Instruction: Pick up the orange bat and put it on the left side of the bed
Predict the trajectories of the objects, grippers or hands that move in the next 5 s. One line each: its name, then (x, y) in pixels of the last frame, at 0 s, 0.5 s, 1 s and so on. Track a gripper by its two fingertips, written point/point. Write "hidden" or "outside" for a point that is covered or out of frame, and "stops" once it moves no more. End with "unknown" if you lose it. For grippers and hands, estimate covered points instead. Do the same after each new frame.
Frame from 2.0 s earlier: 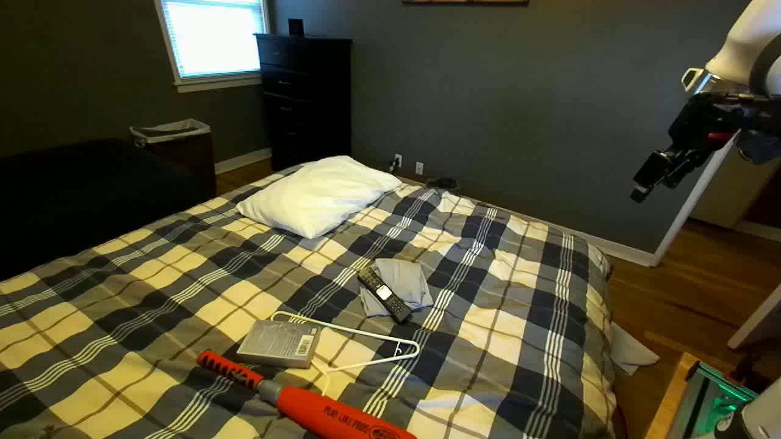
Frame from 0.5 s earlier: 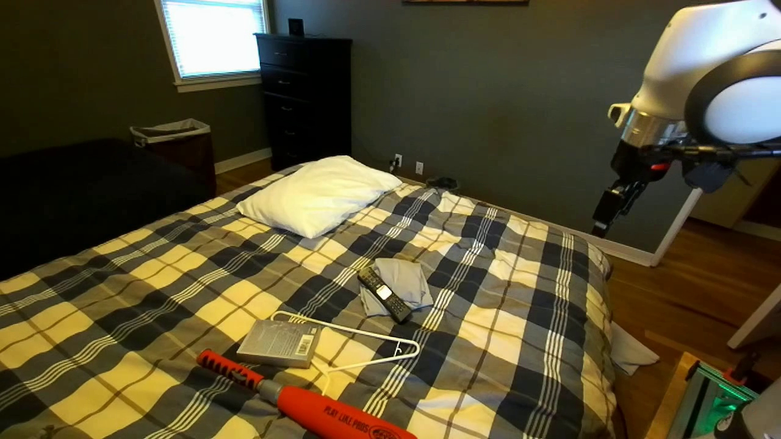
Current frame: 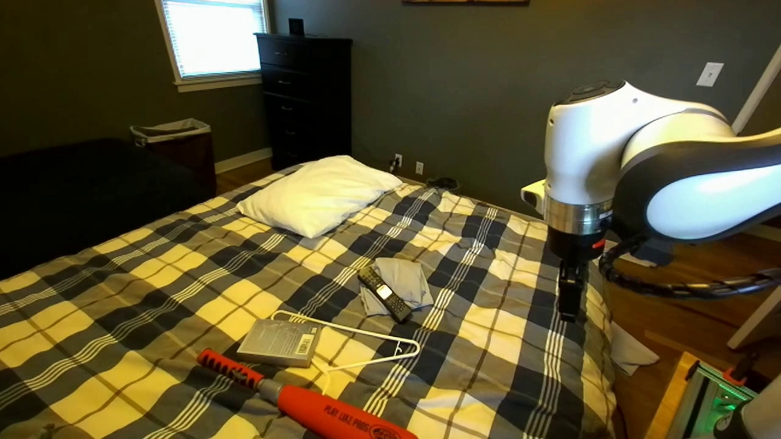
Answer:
gripper: (571, 280)/(568, 317) (555, 276)/(550, 312) (492, 318)/(484, 359) (470, 343)/(460, 385) (418, 336)/(395, 367) (386, 368)/(360, 402) (383, 374)/(357, 408) (389, 389)/(363, 426) (388, 401)/(361, 437) (362, 394)/(332, 429) (359, 376)/(327, 408)

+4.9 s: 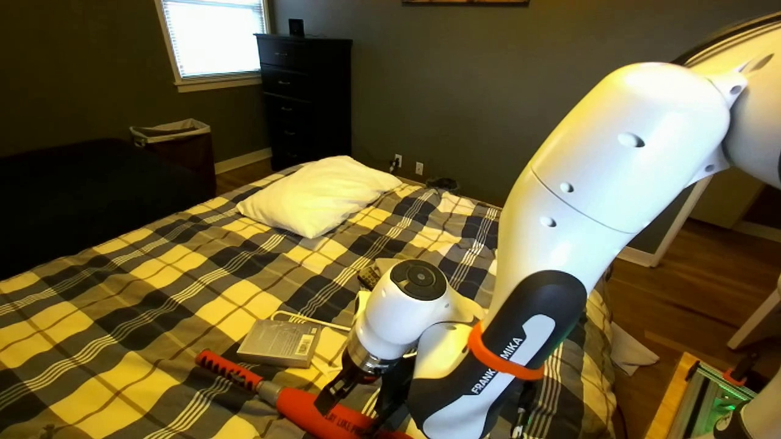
orange toy bat: (318, 411) (318, 411) (318, 411) (318, 411) (318, 411) (318, 412) (308, 401) (293, 385) (277, 368) (302, 358) (326, 348)
gripper: (357, 376)/(325, 408) (361, 376)/(329, 408) (361, 376)/(329, 408) (366, 380)/(334, 412) (377, 410)/outside (378, 418)/outside (385, 436)/outside outside (338, 407)/(320, 431) (369, 368)/(350, 389) (382, 378)/(362, 399)

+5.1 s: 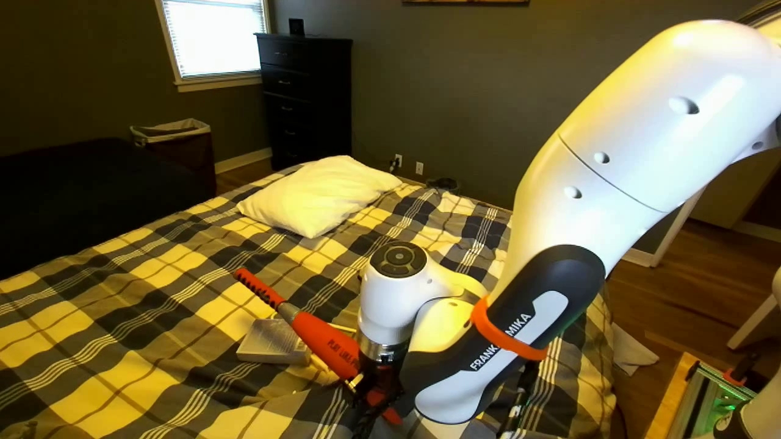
orange toy bat: (330, 346) (331, 346) (343, 337) (358, 310) (374, 270) (393, 251) (437, 219) (486, 216) (511, 238) (519, 251) (519, 258)
gripper: (383, 378)/(362, 399) (383, 379)/(362, 398) (394, 370)/(372, 388) (404, 351)/(384, 365) (413, 306)/(391, 313) (417, 298)/(396, 304) (455, 257)/(434, 257) (494, 252)/(474, 248) (516, 282)/(498, 272) (492, 300)/(475, 288) (493, 311)/(476, 299)

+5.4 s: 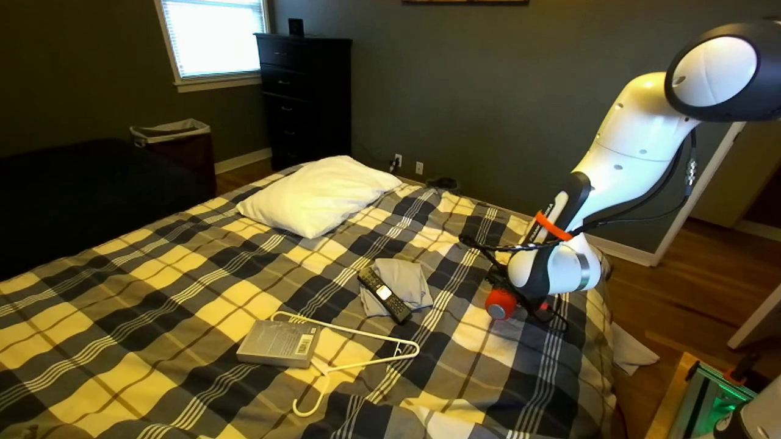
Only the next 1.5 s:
orange toy bat: (519, 263) (508, 285) (504, 285) hidden
gripper: (508, 306)/(492, 294) (498, 326)/(479, 314) (501, 330)/(472, 314) (482, 373)/(445, 364)

